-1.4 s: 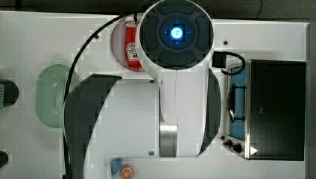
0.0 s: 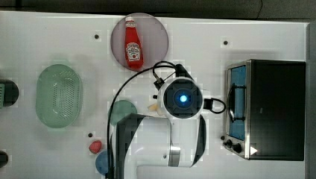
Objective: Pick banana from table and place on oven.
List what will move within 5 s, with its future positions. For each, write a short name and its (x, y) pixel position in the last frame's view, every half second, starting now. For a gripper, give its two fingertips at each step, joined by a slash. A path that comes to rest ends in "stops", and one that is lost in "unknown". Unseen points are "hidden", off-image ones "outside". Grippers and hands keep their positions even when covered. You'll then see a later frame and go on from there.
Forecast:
peeled yellow banana: (160, 108) hidden hidden hidden hidden hidden (195, 71) (253, 73) hidden hidden hidden
robot gripper: (173, 94)/(173, 113) (167, 97)/(167, 113) (162, 99)/(162, 113) (159, 101)/(159, 112) (159, 101)/(159, 110) (162, 100)/(162, 110) (195, 69)/(195, 82) (250, 67)/(247, 76) outside outside outside

